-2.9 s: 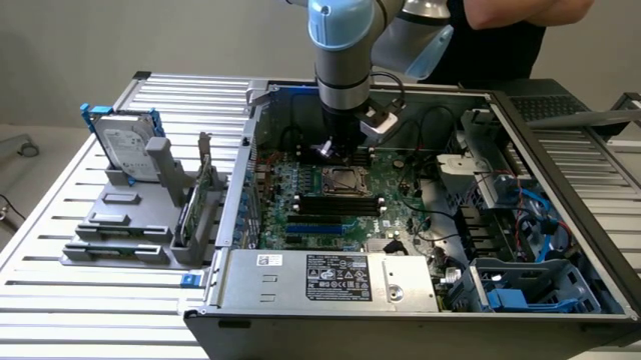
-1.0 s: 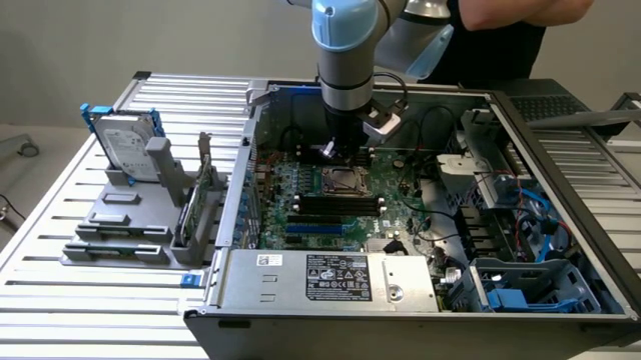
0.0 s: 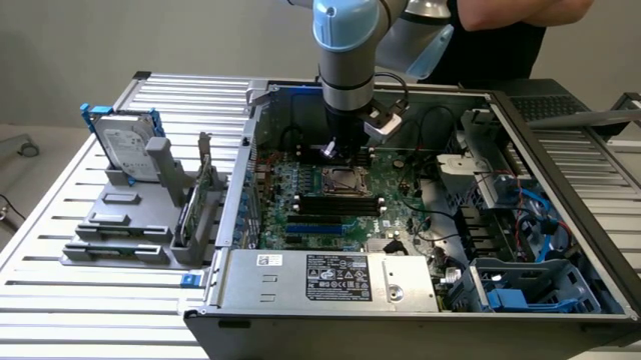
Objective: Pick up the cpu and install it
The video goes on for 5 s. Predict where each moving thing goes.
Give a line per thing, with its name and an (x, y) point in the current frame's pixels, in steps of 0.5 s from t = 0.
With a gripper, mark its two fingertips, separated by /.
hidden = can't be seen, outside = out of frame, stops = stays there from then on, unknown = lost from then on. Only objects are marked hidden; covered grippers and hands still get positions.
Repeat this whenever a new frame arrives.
gripper: (351, 165)/(351, 164) (351, 164)/(352, 164) (351, 164)/(352, 164) (351, 164)/(352, 163) (351, 162)/(352, 162) (350, 162)/(350, 161) (346, 161)/(347, 161) (343, 161)/(343, 161) (340, 162)/(341, 162) stops

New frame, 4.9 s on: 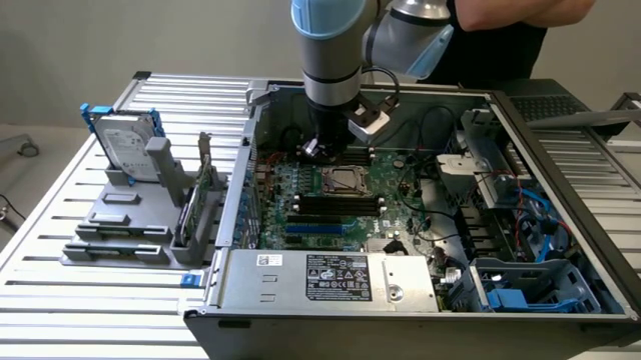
gripper: (337, 163)/(337, 163) (336, 164)/(337, 164) (336, 165)/(336, 165) (336, 166)/(336, 166) (335, 167)/(335, 167) (334, 168)/(335, 168) (334, 169)/(334, 169) (334, 170)/(335, 170) (335, 172)/(335, 172) stops

